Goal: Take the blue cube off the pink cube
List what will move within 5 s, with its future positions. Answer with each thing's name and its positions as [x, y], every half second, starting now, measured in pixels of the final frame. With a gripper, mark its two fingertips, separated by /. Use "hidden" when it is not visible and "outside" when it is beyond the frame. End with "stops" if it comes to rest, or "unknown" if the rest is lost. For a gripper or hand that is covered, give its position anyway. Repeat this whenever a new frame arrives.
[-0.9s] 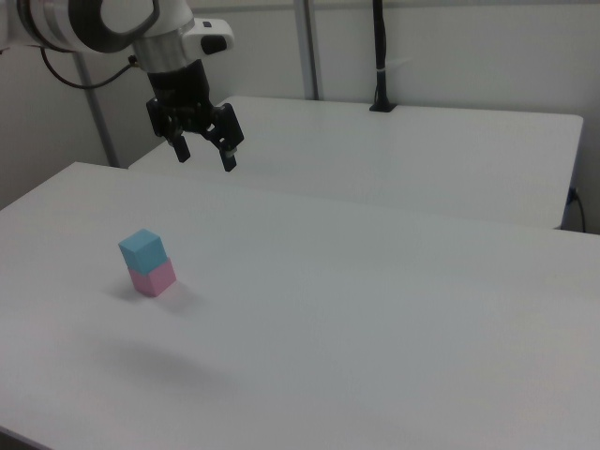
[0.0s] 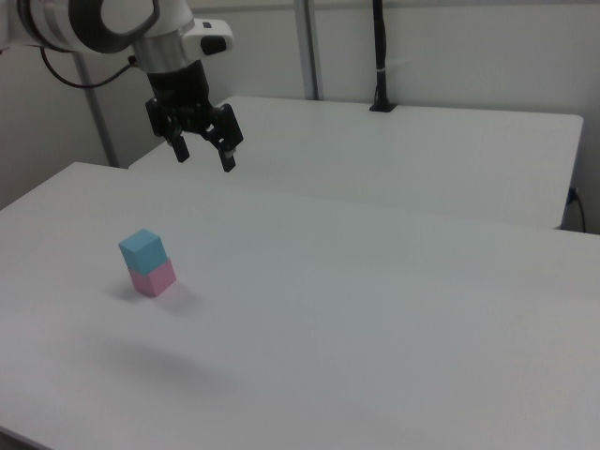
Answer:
blue cube: [143, 251] [143, 251] [143, 251] [143, 251] [143, 251] [133, 251] [103, 252] [94, 280] [88, 307] [90, 311] [91, 315]
black robot gripper: [184, 159]/[228, 170] [159, 179]/[197, 192] [138, 200]/[172, 214] [128, 219]/[157, 234] [130, 232]/[154, 246] [120, 240]/[140, 254] [88, 239]/[109, 252] [78, 266]/[101, 280] [76, 287]/[100, 301] [106, 244]/[133, 256] [136, 201]/[167, 212]

